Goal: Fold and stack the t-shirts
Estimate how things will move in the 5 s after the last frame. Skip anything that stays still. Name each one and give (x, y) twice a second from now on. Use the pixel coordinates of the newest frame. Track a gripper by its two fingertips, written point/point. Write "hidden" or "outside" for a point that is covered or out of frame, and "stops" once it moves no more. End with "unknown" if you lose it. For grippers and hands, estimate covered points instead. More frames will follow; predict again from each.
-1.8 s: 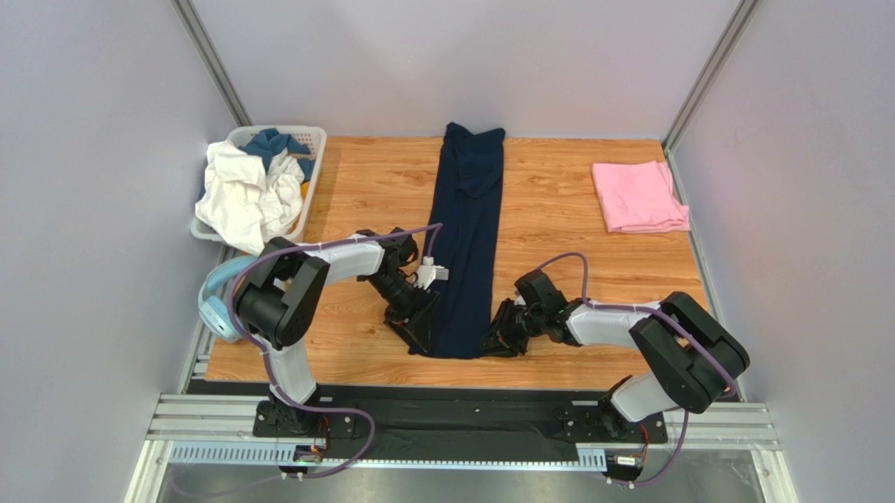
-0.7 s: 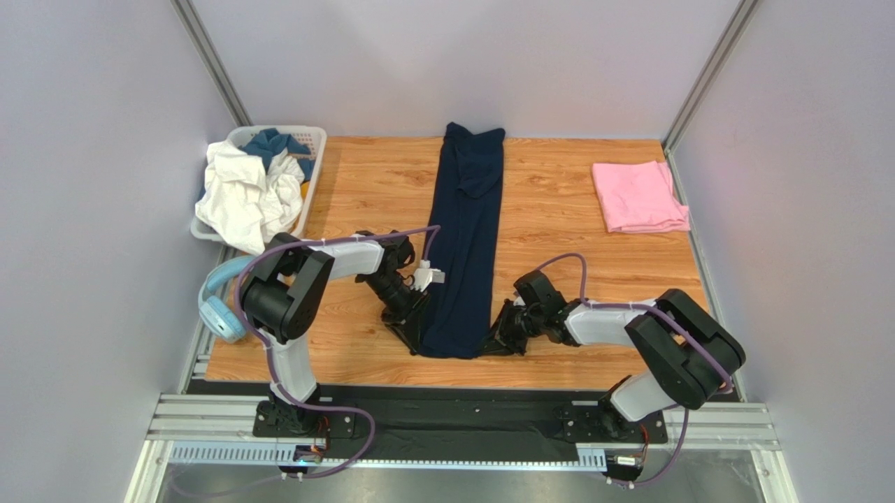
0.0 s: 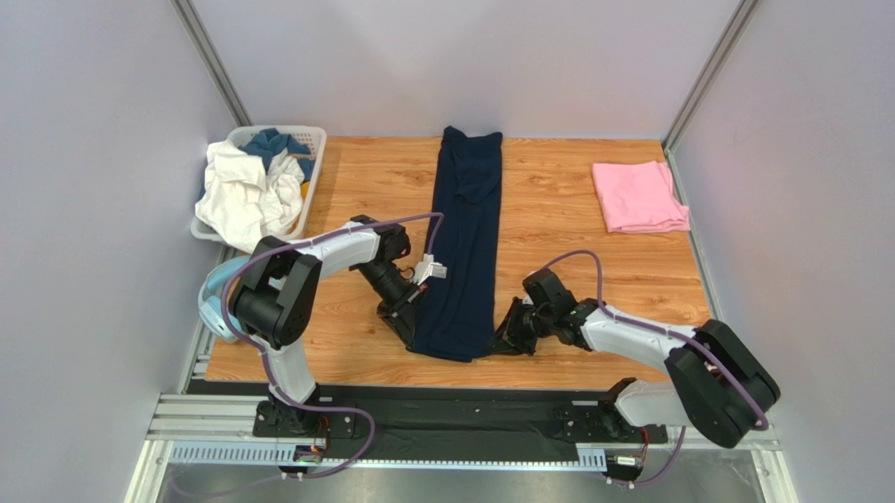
navy t-shirt: (461, 249) (463, 254) (465, 248) (467, 229) (464, 222) (464, 221) (466, 219) (466, 217) (466, 217) (466, 217) (475, 208)
robot's left gripper: (412, 346)/(412, 346) (415, 352)/(415, 352) (420, 349)/(420, 349) (429, 286)/(429, 286) (432, 243)/(432, 243) (432, 245)/(432, 245) (435, 237)/(435, 237) (433, 231)/(434, 231) (400, 195)/(426, 199) (353, 194)/(380, 201) (354, 213)/(379, 218)
robot's right gripper: (484, 350)/(484, 350) (494, 352)/(494, 352) (496, 349)/(496, 349) (486, 291)/(486, 291) (487, 267)/(487, 267) (488, 246)/(488, 246) (490, 245)/(490, 245) (484, 228)/(490, 234) (494, 211)/(506, 221) (449, 207)/(461, 216) (448, 226)/(456, 236)

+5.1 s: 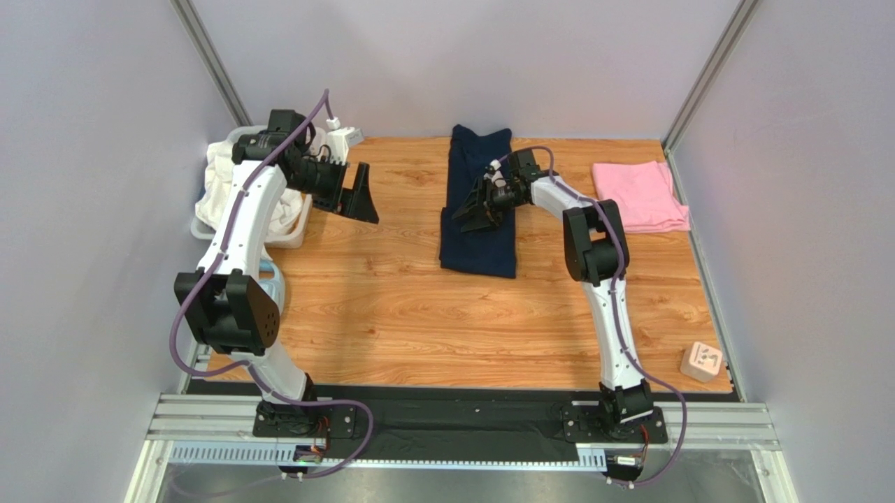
navy t-shirt: (478, 204) (478, 204) (480, 205) (480, 205) (481, 210) (484, 228) (485, 251) (485, 260) stops
robot's left gripper: (353, 213)/(378, 220) (342, 234)/(369, 245) (338, 243)/(366, 254) (339, 238)/(366, 249) (337, 235)/(365, 247) (336, 237)/(364, 249) (337, 237)/(364, 250) (335, 238)/(362, 252) stops
robot's right gripper: (452, 219)/(460, 230) (435, 224)/(443, 234) (434, 272)/(444, 280) (444, 253)/(453, 262) (463, 265)/(472, 275) (473, 302)/(481, 311) (456, 284)/(468, 293) (450, 270)/(460, 280) stops

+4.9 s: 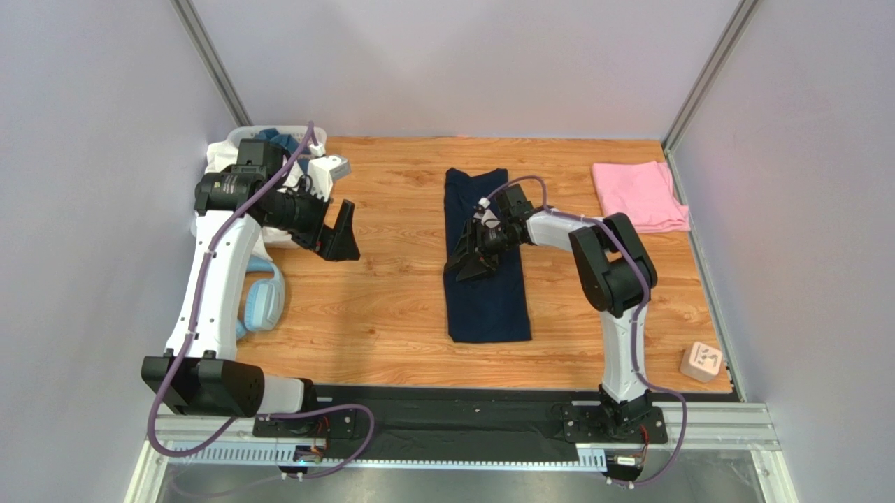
navy t-shirt: (484, 260) (484, 260) (478, 256) (478, 256) (478, 256) (478, 256) (478, 255) (480, 260) (486, 280) (491, 288) (492, 285)
robot's left gripper: (332, 239)/(359, 255) (328, 243)/(357, 261) (325, 252)/(354, 270) (327, 258)/(356, 275) (328, 261)/(356, 277) (328, 261)/(356, 277) (326, 257)/(355, 274) (326, 257)/(355, 274) (324, 256)/(352, 275) (325, 254)/(353, 273) (384, 297)/(402, 319)
robot's right gripper: (445, 269)/(455, 278) (466, 290)/(475, 299) (473, 267)/(487, 282) (506, 342)/(522, 358) (509, 327)/(524, 346) (510, 316)/(520, 332) (513, 318)/(517, 326) (516, 321)/(516, 322) (523, 360)/(523, 360) (523, 336)/(524, 336) (520, 336)/(521, 337)

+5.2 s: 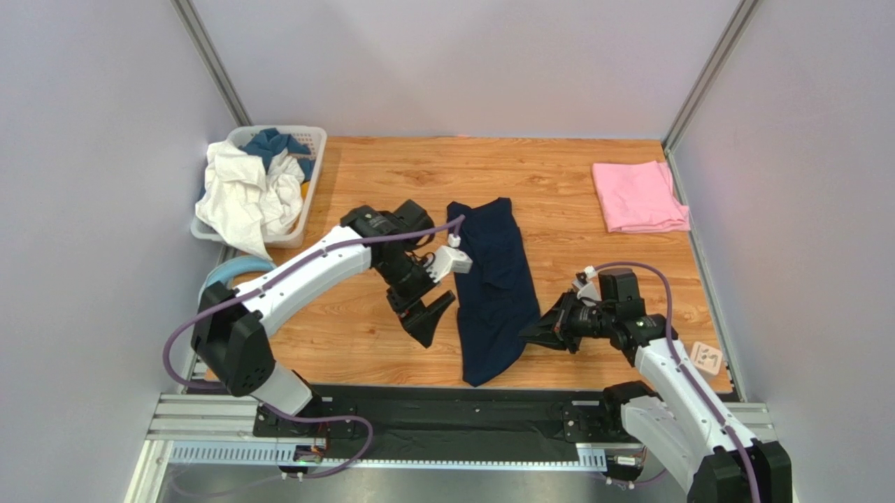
robot's left gripper: (415, 319)/(429, 344) (449, 334)/(457, 369) (461, 343)/(466, 382) (470, 354)/(476, 392) (476, 354)/(480, 378) (475, 363)/(475, 363) (469, 354)/(469, 354) (462, 366)/(462, 366) (462, 369)/(462, 369) (461, 313)/(461, 313) (455, 294)/(455, 294)
robot's right gripper: (520, 336)/(520, 337) (517, 325)/(517, 326) (514, 319)/(514, 319) (515, 317)/(516, 317) (516, 315)/(516, 316) (517, 314)/(517, 315) (521, 316)/(521, 316) (524, 334)/(525, 334) (524, 332)/(524, 333) (519, 301)/(520, 301) (514, 273)/(514, 273)

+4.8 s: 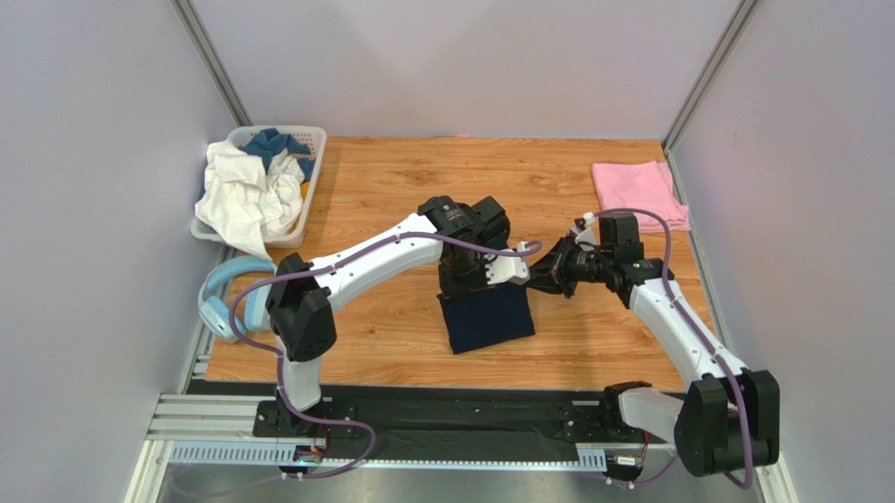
navy t-shirt: (484, 291) (481, 282) (482, 280) (478, 263) (474, 248) (474, 240) (473, 227) (473, 225) (476, 222) (478, 225) (478, 229)
robot's left gripper: (456, 300)/(456, 300) (453, 271)/(453, 271) (454, 259)/(454, 259) (449, 233)/(449, 233) (449, 221)/(449, 221) (456, 204)/(457, 205) (430, 175)/(447, 203) (380, 111)/(415, 134) (361, 152)/(395, 171) (364, 162)/(396, 181) (363, 166)/(394, 186)
robot's right gripper: (516, 280)/(516, 280) (512, 258)/(512, 258) (506, 244)/(506, 244) (506, 225)/(507, 225) (509, 217)/(509, 217) (508, 206)/(509, 206) (503, 192)/(508, 204) (511, 169)/(524, 187) (450, 206)/(459, 219) (459, 204)/(467, 218) (490, 199)/(495, 212)

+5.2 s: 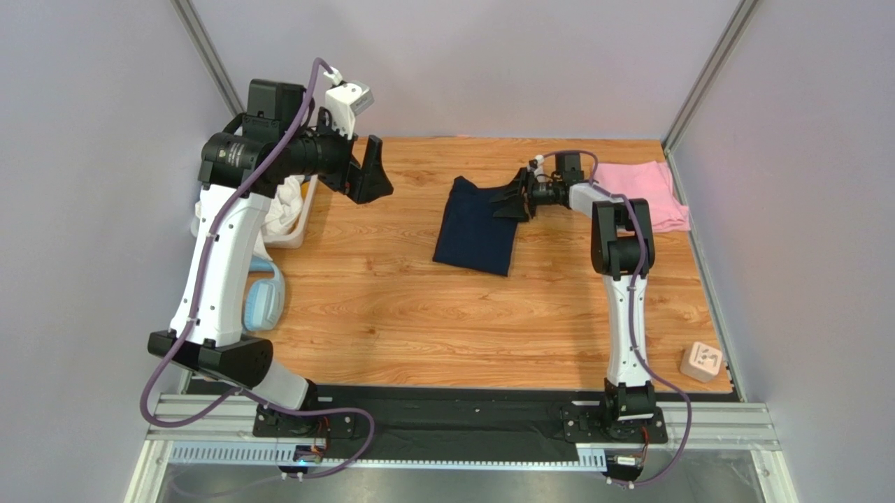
navy t-shirt: (478, 229) (475, 235) (474, 236) (474, 242) (474, 245) (474, 246) (474, 247) (474, 247) (474, 260) (474, 287) (468, 295)
robot's left gripper: (361, 167)/(392, 188) (355, 175)/(386, 198) (353, 177)/(385, 201) (357, 180)/(387, 204) (356, 181)/(386, 205) (358, 184)/(387, 209) (360, 189)/(387, 215) (359, 191)/(387, 216) (354, 198)/(383, 223) stops
robot's right gripper: (489, 203)/(493, 215) (481, 199)/(488, 211) (447, 257)/(455, 266) (446, 258)/(454, 266) (429, 255)/(436, 263) (439, 258)/(447, 266) (457, 258)/(463, 267) (465, 198)/(470, 207) (489, 211)/(493, 220) (494, 259)/(501, 267) (521, 235)/(535, 250)

